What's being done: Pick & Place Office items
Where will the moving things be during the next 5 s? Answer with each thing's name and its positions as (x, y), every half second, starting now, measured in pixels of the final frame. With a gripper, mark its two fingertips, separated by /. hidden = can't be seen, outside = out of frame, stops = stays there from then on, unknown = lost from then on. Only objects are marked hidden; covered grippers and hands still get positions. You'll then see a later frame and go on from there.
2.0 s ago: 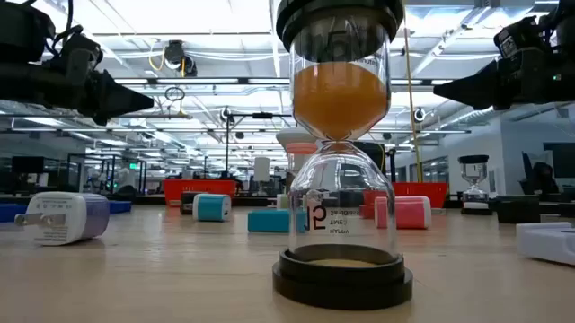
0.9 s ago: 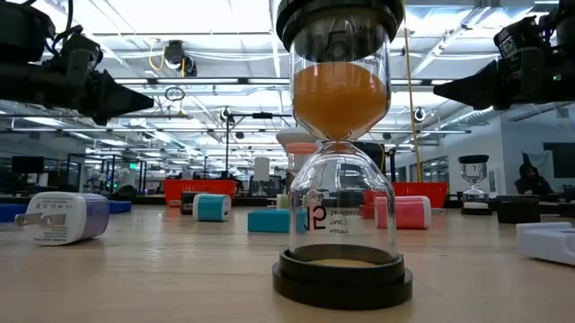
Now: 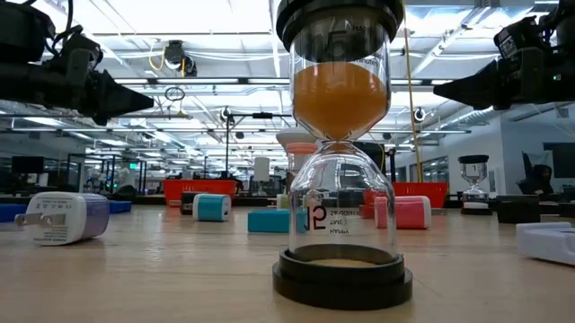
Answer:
robot's left gripper: (154, 103)/(154, 102) (154, 103)/(154, 102) (154, 103)/(154, 102) (155, 96)/(155, 96) (153, 69)/(153, 66) (149, 70)/(149, 67) (153, 100)/(153, 100) (151, 106)/(152, 105) stops
robot's right gripper: (436, 111)/(436, 111) (436, 111)/(436, 111) (435, 83)/(435, 83) (436, 66)/(436, 66) (419, 44)/(419, 44) (365, 69)/(365, 69) (343, 83)/(343, 83) (363, 106)/(363, 106) (378, 119)/(379, 119) (373, 148)/(392, 147) (377, 169)/(404, 167)

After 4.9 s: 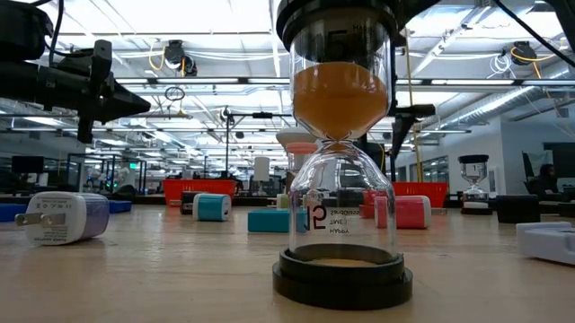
small red item: hidden hidden hidden hidden (393, 153) (395, 97) hidden hidden hidden hidden hidden
robot's left gripper: (150, 108)/(151, 106) (150, 108)/(151, 106) (150, 108)/(151, 106) (150, 109)/(151, 106) (150, 109)/(151, 106) (151, 111)/(152, 109) (153, 117)/(154, 115) stops
robot's right gripper: (375, 161)/(401, 159) (383, 190)/(413, 188) (386, 206)/(415, 206) (401, 212)/(418, 211) (371, 170)/(386, 172) (424, 58)/(442, 69) outside outside outside outside outside

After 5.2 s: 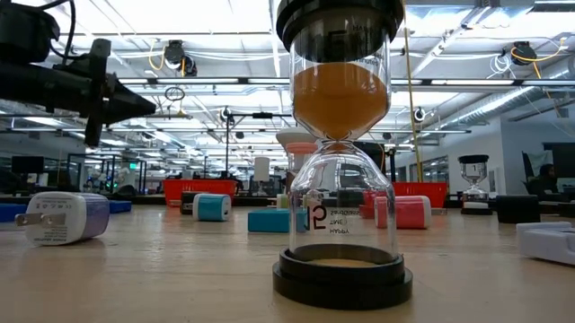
small black hourglass with white sand: (474, 185) (474, 185) (474, 185) (474, 185) (474, 185) (474, 185) (475, 185) (477, 185) (472, 185) (392, 135) hidden
robot's left gripper: (156, 109)/(157, 106) (157, 108)/(158, 105) (170, 113)/(171, 111) (182, 137)/(183, 135) (208, 130)/(209, 128) (212, 130)/(213, 128) (213, 126)/(214, 124) (215, 120)/(217, 118) (215, 121)/(216, 119) (212, 126)/(214, 123) (207, 134)/(209, 132)
robot's right gripper: outside (480, 17)/(480, 18) (363, 64)/(363, 64) (324, 84)/(324, 84) (379, 85)/(382, 88) (452, 97)/(471, 101) (466, 146)/(502, 146) (470, 174)/(506, 171) (456, 169)/(476, 169) (383, 108)/(398, 116) (308, 121)/(320, 130)

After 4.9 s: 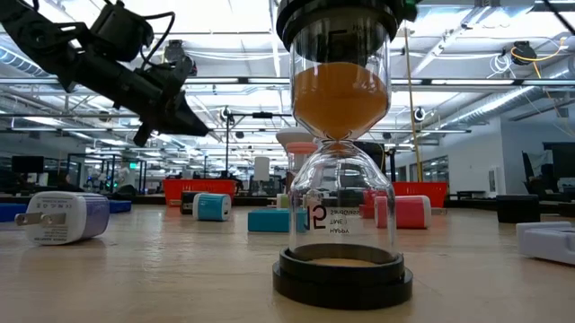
robot's left gripper: (208, 133)/(209, 131) (205, 139)/(206, 137) (205, 139)/(206, 137) (209, 134)/(210, 132) (226, 105)/(228, 103) (268, 95)/(270, 93) (292, 130)/(308, 121) (310, 128)/(332, 116) (310, 148)/(332, 143) (311, 158)/(333, 156) (308, 164)/(321, 163)
robot's right gripper: (317, 114)/(330, 123) (304, 149)/(315, 154) (297, 152)/(310, 157) (300, 111)/(312, 119) (350, 102)/(351, 103) (364, 106)/(364, 107) stops

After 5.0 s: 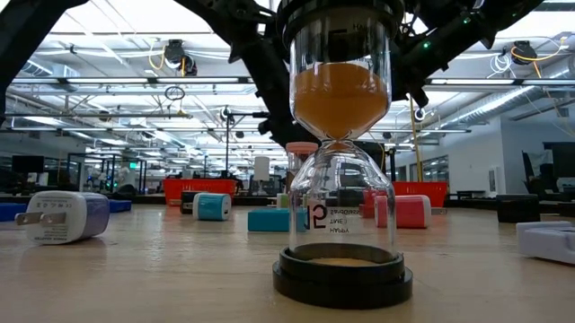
small black hourglass with white sand: (303, 170) (261, 115) (231, 135) (201, 154) (191, 171) (191, 183) stops
robot's left gripper: (308, 164)/(321, 163) (256, 99)/(267, 93) (203, 103)/(215, 101) (201, 144)/(214, 143) (190, 159)/(203, 158) (191, 168)/(205, 169) (192, 169)/(207, 169) (188, 168)/(203, 170) (188, 168)/(203, 170) (185, 166)/(204, 169) (183, 141)/(200, 143)

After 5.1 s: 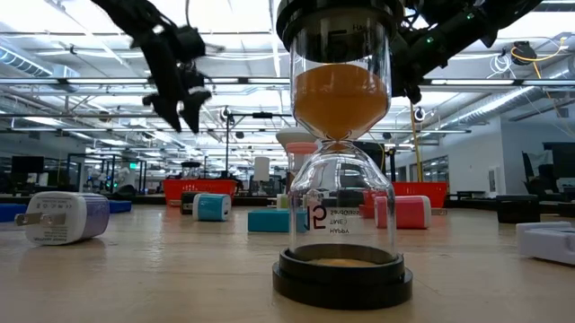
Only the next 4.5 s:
pink USB charger: (402, 212) (402, 212) (402, 212) (402, 212) (402, 212) (402, 212) (402, 212) (401, 211) (396, 206) (391, 202)
robot's left gripper: (184, 129)/(199, 130) (229, 81)/(234, 76) (249, 80)/(252, 76) (249, 84)/(249, 83) (244, 98)/(244, 97) (237, 110)/(238, 109) stops
robot's right gripper: (359, 99)/(359, 99) (358, 98)/(358, 98) (366, 91)/(366, 91) (419, 122)/(419, 122) (460, 118)/(458, 132) (439, 183)/(429, 192) (455, 204)/(445, 207) (446, 202)/(438, 204) (447, 208)/(436, 209) (437, 215)/(433, 216)

